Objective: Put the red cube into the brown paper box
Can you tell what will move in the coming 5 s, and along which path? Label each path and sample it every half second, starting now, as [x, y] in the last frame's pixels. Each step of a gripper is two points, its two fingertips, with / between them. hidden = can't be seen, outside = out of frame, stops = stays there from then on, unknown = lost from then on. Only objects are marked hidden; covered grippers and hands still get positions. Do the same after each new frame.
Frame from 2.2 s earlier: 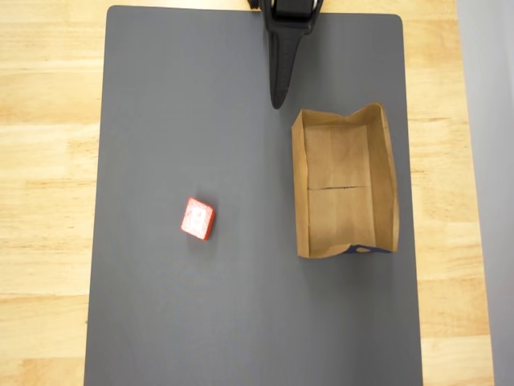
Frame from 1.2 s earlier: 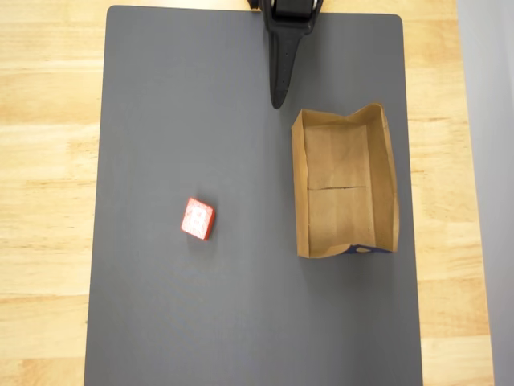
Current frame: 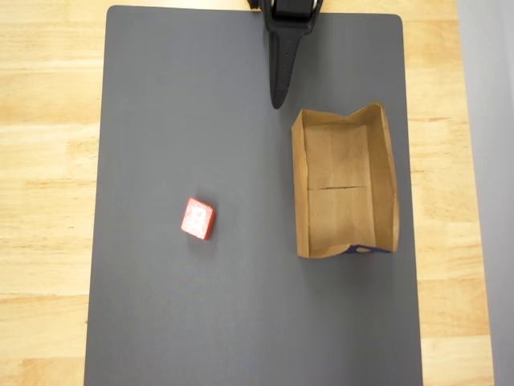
black robot gripper: [277, 108]/[277, 105] [277, 108]/[277, 105] [277, 108]/[277, 105] [277, 108]/[277, 105] [274, 115]/[274, 111] [248, 132]/[248, 128] [217, 166]/[219, 156] [187, 211]/[201, 179] [179, 242]/[197, 194] [186, 254]/[200, 202] [192, 235]/[202, 199]

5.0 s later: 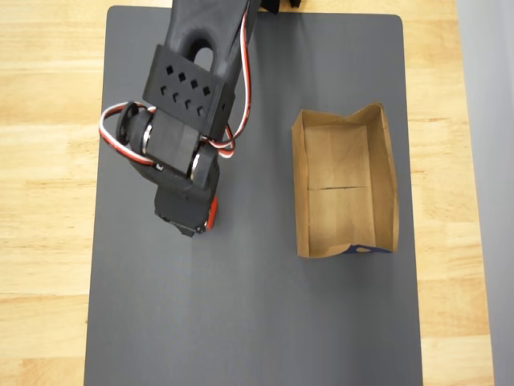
red cube: [200, 212] [188, 241] [259, 219] [325, 194] [346, 187] [347, 198] [368, 227] stops
black robot gripper: [192, 235]/[202, 199] [179, 262]/[188, 222] [257, 240]/[251, 200] [329, 215]/[312, 178] [351, 206]/[333, 173] [347, 209]/[329, 178] [341, 205]/[322, 174] [306, 154]/[297, 138] [277, 113]/[277, 108] stops

